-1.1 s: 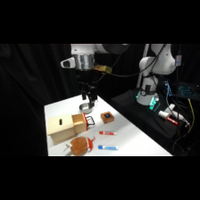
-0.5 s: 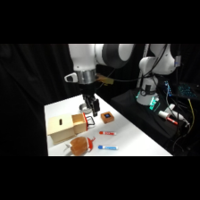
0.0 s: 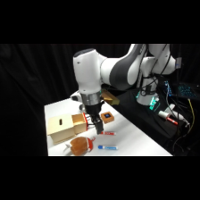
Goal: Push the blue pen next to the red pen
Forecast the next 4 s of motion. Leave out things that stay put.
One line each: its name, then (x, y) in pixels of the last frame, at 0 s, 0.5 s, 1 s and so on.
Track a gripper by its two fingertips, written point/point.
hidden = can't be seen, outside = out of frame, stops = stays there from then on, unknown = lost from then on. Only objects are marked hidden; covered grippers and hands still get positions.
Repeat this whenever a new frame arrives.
blue marker pen: (108, 148) (108, 148) (108, 148) (108, 148) hidden hidden hidden hidden (109, 131)
red marker pen: (108, 133) (108, 133) hidden hidden (108, 133) hidden hidden hidden (108, 126)
robot gripper: (99, 134)/(94, 123) (99, 148)/(96, 136) (102, 164)/(99, 154) outside outside outside (98, 151)/(101, 144) (96, 139)/(98, 132) (95, 127)/(96, 120)

